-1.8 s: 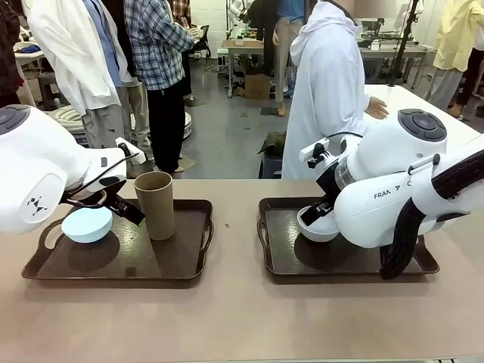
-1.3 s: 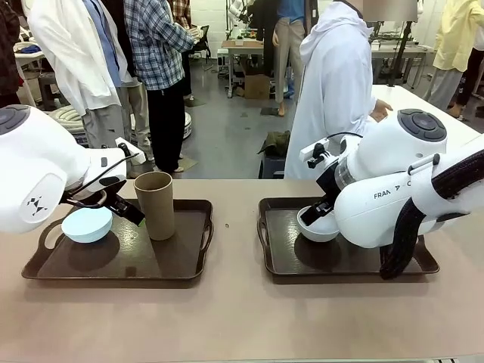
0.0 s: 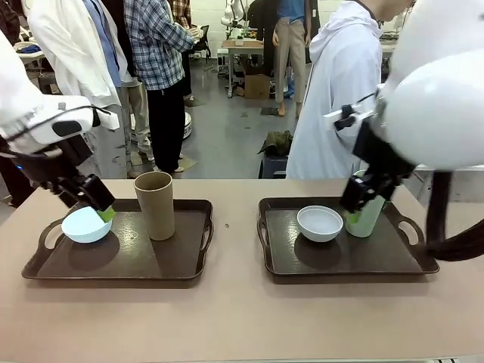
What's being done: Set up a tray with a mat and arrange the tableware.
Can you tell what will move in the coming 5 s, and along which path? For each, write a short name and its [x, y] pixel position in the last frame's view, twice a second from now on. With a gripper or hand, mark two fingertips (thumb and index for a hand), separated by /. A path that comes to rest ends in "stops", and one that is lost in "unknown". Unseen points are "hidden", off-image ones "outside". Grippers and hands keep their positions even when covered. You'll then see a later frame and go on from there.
beige cloth mat: hidden hidden [392, 98] [383, 108] [378, 120] [374, 126] [345, 126] [288, 127] [222, 127] [182, 132] [155, 145]
hand on the left: outside outside [417, 101]/[427, 108] [407, 114]/[417, 123] [393, 125]/[405, 137] [370, 125]/[379, 137] [332, 121]/[334, 130] [271, 117]/[272, 125] [208, 115]/[206, 121] [173, 117]/[169, 122] [148, 129]/[141, 132]
hand on the right: outside outside [388, 88]/[397, 88] [380, 97]/[389, 99] [375, 105]/[383, 109] [371, 110]/[378, 113] [351, 114]/[357, 117] [303, 117]/[308, 124] [240, 119]/[244, 128] [200, 126]/[204, 136] [176, 140]/[181, 151]
robot's left gripper: [111, 216]/[80, 202] [96, 207]/[63, 197] [92, 206]/[60, 200] [50, 185]/[39, 202] outside/[2, 209] outside outside stops
robot's right gripper: [383, 199]/[349, 219] [419, 201]/[382, 219] [420, 207]/[384, 219] [479, 213]/[457, 190] outside outside outside stops

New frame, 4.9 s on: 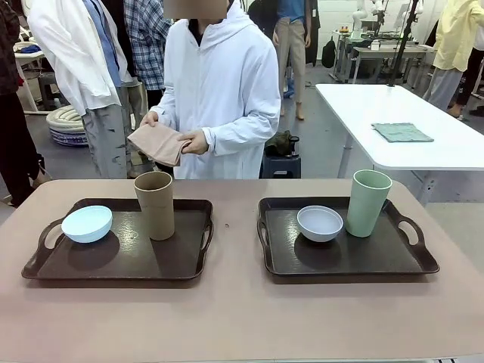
beige cloth mat: [158, 143] [145, 155] [136, 160] [131, 160] [131, 160] [140, 156] [148, 151] [147, 145] [153, 142] [160, 141] [165, 141]
hand on the left: [153, 126]/[146, 129] [127, 142]/[121, 145] [109, 149]/[104, 153] [103, 150]/[98, 154] [104, 149]/[99, 154] [114, 145]/[108, 149] [122, 140]/[117, 144] [121, 134]/[116, 138] [129, 139]/[126, 144] [139, 147]/[138, 153] [148, 145]/[149, 153]
hand on the right: [178, 138]/[182, 150] [168, 147]/[176, 158] [161, 150]/[171, 161] [158, 150]/[168, 160] [158, 148]/[168, 159] [166, 142]/[175, 154] [174, 136]/[182, 148] [175, 132]/[182, 142] [174, 123]/[181, 133] [174, 113]/[181, 123] [171, 108]/[178, 118]
robot's left gripper: outside outside outside outside outside outside outside outside [9, 149]/outside [1, 134]/outside [2, 134]/outside
robot's right gripper: outside outside outside outside outside outside outside [434, 162]/[418, 153] [304, 182]/[285, 198] [290, 205]/[273, 220] [287, 197]/[270, 214]

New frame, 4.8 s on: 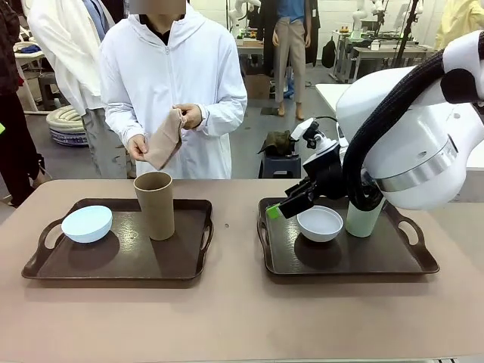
beige cloth mat: [164, 140] [165, 143] [167, 146] [171, 148] [173, 148] [173, 149] [171, 152] [166, 154] [165, 155] [161, 140] [157, 138]
hand on the left: [145, 151]/[146, 159] [151, 136]/[153, 145] [156, 123]/[159, 133] [159, 120]/[161, 129] [161, 116]/[164, 125] [164, 114]/[168, 122] [158, 116]/[161, 125] [147, 119]/[149, 127] [125, 119]/[125, 126] [102, 106]/[105, 113] [103, 92]/[106, 99]
hand on the right: [173, 107]/[181, 116] [168, 110]/[174, 121] [164, 113]/[167, 124] [161, 114]/[165, 123] [164, 112]/[169, 123] [167, 114]/[174, 123] [168, 117]/[173, 124] [179, 119]/[180, 127] [204, 120]/[203, 127] [227, 112]/[225, 119] [217, 117]/[216, 124]
robot's left gripper: [2, 134]/outside [17, 142]/outside [46, 172]/[6, 172] [56, 190]/[19, 187] [62, 185]/[27, 183] [61, 188]/[26, 186] [63, 195]/[31, 193] [69, 209]/[39, 206] [72, 210]/[42, 208] [82, 214]/[52, 212] [90, 209]/[58, 210]
robot's right gripper: [288, 198]/[270, 215] [274, 185]/[258, 205] [217, 194]/[209, 219] [197, 195]/[190, 219] [201, 191]/[194, 214] [195, 192]/[189, 214] [186, 197]/[182, 219] [176, 198]/[171, 219] [165, 205]/[160, 226] stops

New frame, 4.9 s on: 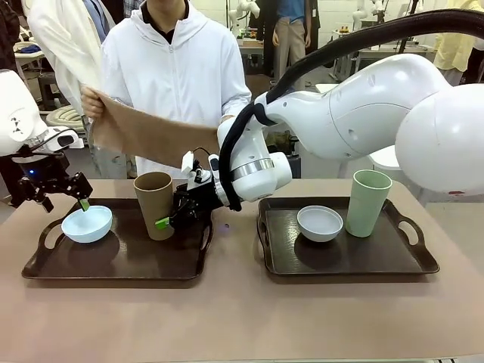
light blue bowl: [87, 225] [87, 225] [87, 225] [87, 224] [89, 224] [92, 223] [85, 205] [76, 184] [74, 173] [71, 162] [70, 156]
tall brown cup: [157, 205] [157, 205] [157, 204] [157, 204] [156, 203] [158, 202] [154, 174] [150, 145] [149, 140] [149, 136] [149, 133]
beige cloth mat: [157, 138] [161, 136] [166, 133] [167, 128] [168, 124] [167, 130] [161, 135] [156, 138] [155, 140] [155, 142] [155, 148]
hand on the left: [98, 93]/[101, 100] [127, 87]/[129, 94] [157, 81]/[157, 89] [154, 87]/[155, 93] [143, 98]/[147, 104] [138, 90]/[142, 95] [140, 86]/[140, 92] [137, 86]/[135, 92] [121, 86]/[121, 92] [105, 86]/[107, 92] [95, 101]/[97, 107]
hand on the right: [222, 119]/[222, 127] [197, 106]/[194, 112] [171, 93]/[167, 97] [166, 83]/[163, 88] [174, 81]/[173, 87] [176, 95]/[178, 102] [165, 97]/[164, 102] [156, 95]/[152, 100] [163, 103]/[159, 108] [170, 110]/[167, 116] [184, 122]/[181, 130]
robot's left gripper: [89, 209]/[56, 210] [94, 213]/[61, 215] [92, 223]/[62, 225] [89, 227]/[69, 229] [85, 229]/[74, 230] [81, 226]/[79, 227] [75, 220]/[73, 220] [54, 172]/[52, 172] [53, 159]/[51, 159] stops
robot's right gripper: [164, 204]/[159, 225] [166, 203]/[161, 224] [168, 203]/[162, 223] [164, 204]/[159, 225] [155, 213]/[153, 218] [157, 209]/[155, 220] [160, 185]/[155, 202] [153, 142]/[146, 158] stops

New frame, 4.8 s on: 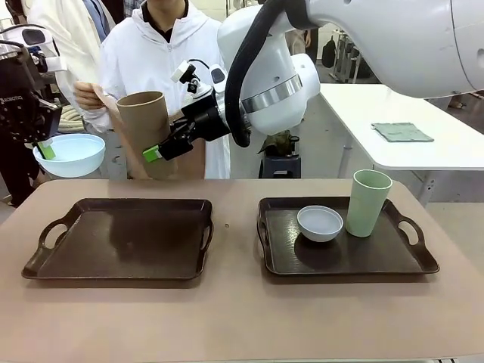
light blue bowl: [70, 156] [70, 156] [70, 156] [70, 156] [70, 156] [70, 156] [70, 156] [70, 156] [76, 170] [84, 187] [88, 197]
tall brown cup: [149, 133] [149, 133] [149, 133] [149, 133] [149, 133] [149, 133] [149, 133] [149, 133] [154, 145] [161, 165] [164, 186]
beige cloth mat: [155, 144] [155, 155] [140, 179] [119, 221] [121, 248] stops
hand on the left: [95, 86]/[99, 92] [93, 122]/[94, 130] [62, 166]/[58, 173] [15, 217]/[7, 219] [40, 224]/[32, 224] [85, 192]/[76, 196] [121, 185]/[114, 189] [148, 179]/[143, 184] [147, 180]/[142, 185] [146, 181]/[142, 186] outside
hand on the right: [174, 114]/[171, 121] [199, 135]/[197, 142] [212, 170]/[212, 179] [204, 217]/[209, 230] [201, 220]/[210, 233] [206, 192]/[214, 199] [229, 185]/[235, 191] [253, 178]/[257, 185] [254, 178]/[259, 185] [250, 180]/[255, 186] outside
robot's left gripper: [53, 159]/[51, 159] [53, 159]/[51, 159] [53, 159]/[51, 159] [53, 159]/[51, 159] [53, 159]/[51, 159] [53, 159]/[51, 159] [53, 159]/[51, 159] [53, 159]/[51, 159] [55, 164]/[53, 164] [69, 191]/[67, 192] [76, 207]/[74, 207]
robot's right gripper: [157, 142]/[147, 157] [157, 142]/[147, 157] [157, 142]/[147, 157] [157, 142]/[147, 157] [157, 142]/[147, 157] [157, 142]/[147, 157] [157, 142]/[147, 157] [157, 142]/[147, 157] [159, 143]/[149, 158] [165, 170]/[158, 188] [170, 200]/[164, 217]

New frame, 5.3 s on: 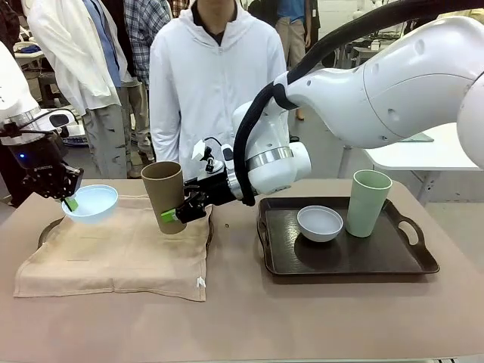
light blue bowl: [90, 203] [94, 206] [101, 213] [105, 218] [106, 225] stops
tall brown cup: [166, 196] [166, 197] [165, 200] [165, 207] stops
green cloth mat: [402, 132] [402, 132] [402, 132] hidden hidden [402, 132] [402, 132] [402, 132] [401, 126] [395, 119] [384, 126]
hand on the left: outside outside outside outside outside [378, 153]/[376, 160] outside [416, 133]/[415, 141] [413, 127]/[414, 135] [401, 119]/[404, 127] [378, 122]/[380, 129]
hand on the right: outside outside outside outside outside outside outside [388, 115]/[395, 118] [391, 111]/[399, 114] [387, 103]/[395, 106] [380, 110]/[387, 115]
robot's left gripper: [77, 208]/[75, 208] [79, 213]/[77, 213] [89, 216]/[87, 216] [93, 222]/[91, 222] [105, 225]/[79, 227] [99, 222]/[76, 224] [88, 211]/[62, 212] [79, 197]/[52, 194] [99, 178]/[67, 176] [111, 165]/[78, 164] [109, 168]/[76, 167]
robot's right gripper: [170, 200]/[164, 217] [170, 201]/[165, 218] [165, 203]/[163, 221] [165, 211]/[163, 228] [165, 210]/[162, 229] [180, 208]/[173, 228] [210, 211]/[198, 227] [260, 195]/[235, 201] [297, 187]/[262, 192] [306, 190]/[268, 194] [305, 190]/[267, 194]

